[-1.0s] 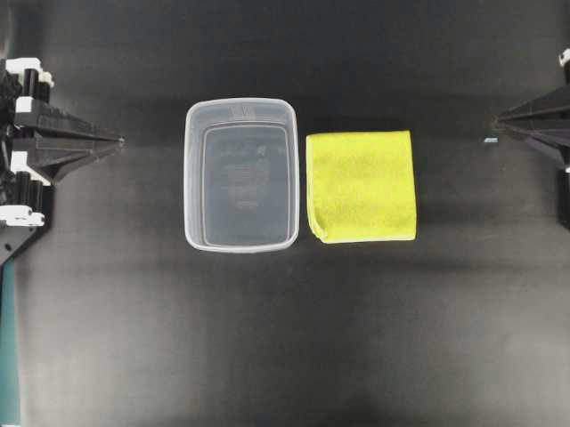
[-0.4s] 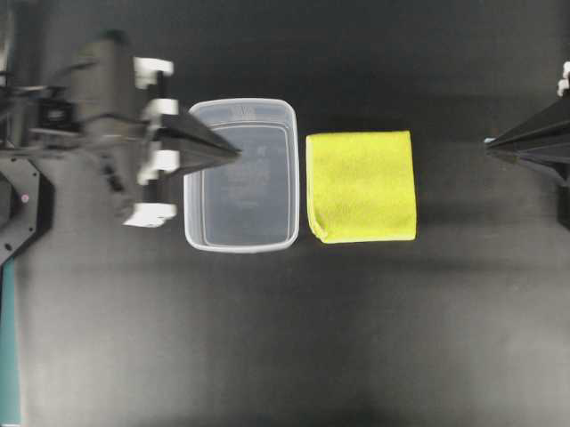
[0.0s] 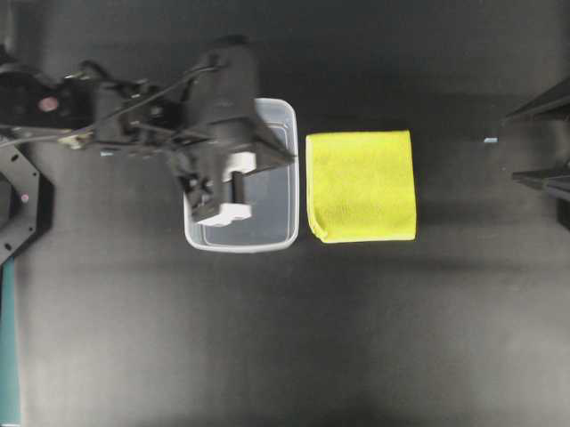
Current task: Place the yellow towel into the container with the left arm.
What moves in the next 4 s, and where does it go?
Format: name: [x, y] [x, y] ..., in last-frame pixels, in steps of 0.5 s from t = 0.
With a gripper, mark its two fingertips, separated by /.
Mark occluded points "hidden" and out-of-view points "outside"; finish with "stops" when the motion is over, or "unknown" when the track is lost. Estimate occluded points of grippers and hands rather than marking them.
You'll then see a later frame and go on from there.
yellow towel: [362, 187] [362, 187] [362, 187] [361, 189] [361, 191] [319, 179] [274, 166] [244, 158] [245, 160]
robot's left gripper: [295, 151]/[295, 157] [346, 119]/[352, 185] [374, 140]/[374, 198] [354, 158]/[353, 212] [360, 192]/[360, 201] [367, 152]/[367, 163] [253, 136]/[253, 148] [237, 140]/[237, 150] [241, 145]/[241, 157]
robot's right gripper: [520, 178]/[510, 108] [560, 167]/[548, 94] [563, 166]/[550, 93] [564, 165]/[550, 94] [561, 167]/[547, 96] [568, 165]/[555, 94] [568, 166]/[554, 95] stops

